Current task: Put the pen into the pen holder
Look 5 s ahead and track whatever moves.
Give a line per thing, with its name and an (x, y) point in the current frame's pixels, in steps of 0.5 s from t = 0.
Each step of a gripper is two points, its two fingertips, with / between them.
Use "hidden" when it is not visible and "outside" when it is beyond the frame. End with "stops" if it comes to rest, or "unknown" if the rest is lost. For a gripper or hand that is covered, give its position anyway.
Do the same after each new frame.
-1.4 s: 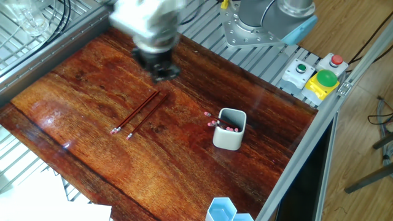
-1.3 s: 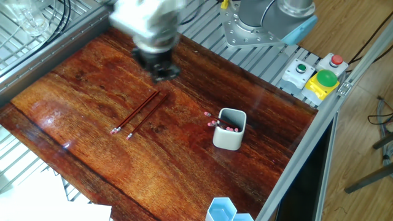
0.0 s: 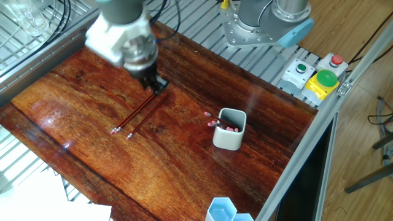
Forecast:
red pencil with pink eraser: (148, 115) (148, 115) (148, 115) (148, 115) (148, 115) (148, 115) (148, 115) (148, 115) (148, 114) (149, 111) (162, 104)
gripper: (158, 95)/(146, 88) (150, 106)/(142, 101) (157, 108)/(146, 102) (155, 106)/(145, 99) (150, 113)/(140, 107) (150, 121)/(142, 115) (149, 123)/(142, 119) (148, 123)/(143, 120) (145, 121)/(144, 120) (145, 117)/(145, 116) (164, 104)/(164, 104)

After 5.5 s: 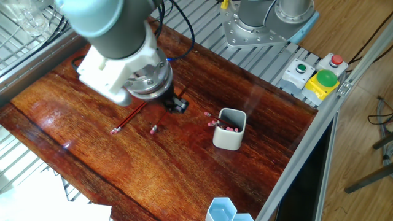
red pencil with pink eraser: (170, 109) (180, 105) (195, 100) (206, 103) (211, 101) (214, 97) (219, 99) (221, 104) (224, 106) (227, 106) (230, 106)
gripper: (171, 109)/(171, 108) (173, 113)/(172, 113) (198, 95)/(198, 95) (206, 102)/(206, 101) (213, 101)/(212, 101) (211, 98)/(210, 98) (216, 102)/(216, 102) (217, 105)/(216, 105) (216, 111)/(216, 111) (223, 110)/(223, 109) (228, 105)/(227, 105)

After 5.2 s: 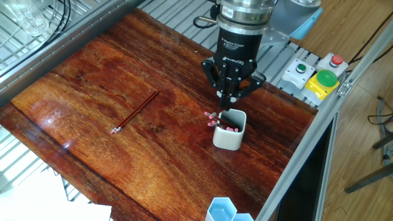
red pencil with pink eraser: (230, 106) (227, 116) (225, 122) (226, 121) (226, 120) (226, 122) (227, 125) (227, 128) stops
gripper: (227, 106)/(227, 106) (224, 114)/(223, 114) (221, 121)/(221, 121) (223, 118)/(223, 118) (224, 116)/(224, 116) (223, 119)/(222, 118) (228, 121)/(223, 118) (238, 121)/(226, 116) (238, 103)/(229, 99) (214, 84)/(210, 83) (176, 92)/(175, 92)

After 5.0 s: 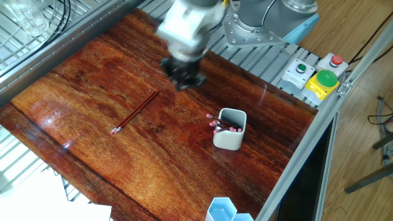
gripper: (177, 91)/(177, 91) (173, 104)/(173, 104) (176, 106)/(176, 106) (175, 106)/(175, 106) (172, 108)/(172, 108) (163, 106)/(163, 106) (139, 102)/(139, 101) (132, 100)/(132, 100) (134, 102)/(134, 101) (135, 106)/(135, 106) (136, 108)/(136, 108)

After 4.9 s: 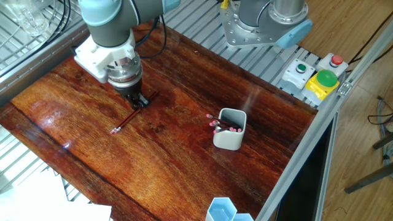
red pencil with pink eraser: (136, 112) (136, 112) (136, 112) (136, 112) (136, 112) (136, 112) (147, 115) (156, 124) (160, 127) (162, 129) (163, 130)
gripper: (136, 108)/(136, 108) (138, 111)/(138, 110) (141, 114)/(141, 114) (137, 112)/(137, 112) (135, 113)/(135, 113) (136, 116)/(136, 116) (142, 118)/(142, 118) (145, 116)/(144, 115) (149, 111)/(148, 110) (157, 105)/(153, 101) (170, 104)/(166, 101)

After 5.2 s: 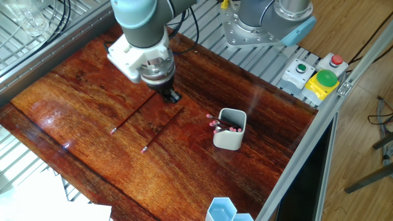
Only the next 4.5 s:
gripper: (169, 102)/(164, 97) (171, 103)/(161, 96) (172, 108)/(162, 102) (170, 110)/(161, 104) (171, 115)/(161, 108) (168, 131)/(159, 122) (166, 135)/(156, 127) (165, 135)/(156, 128) stops

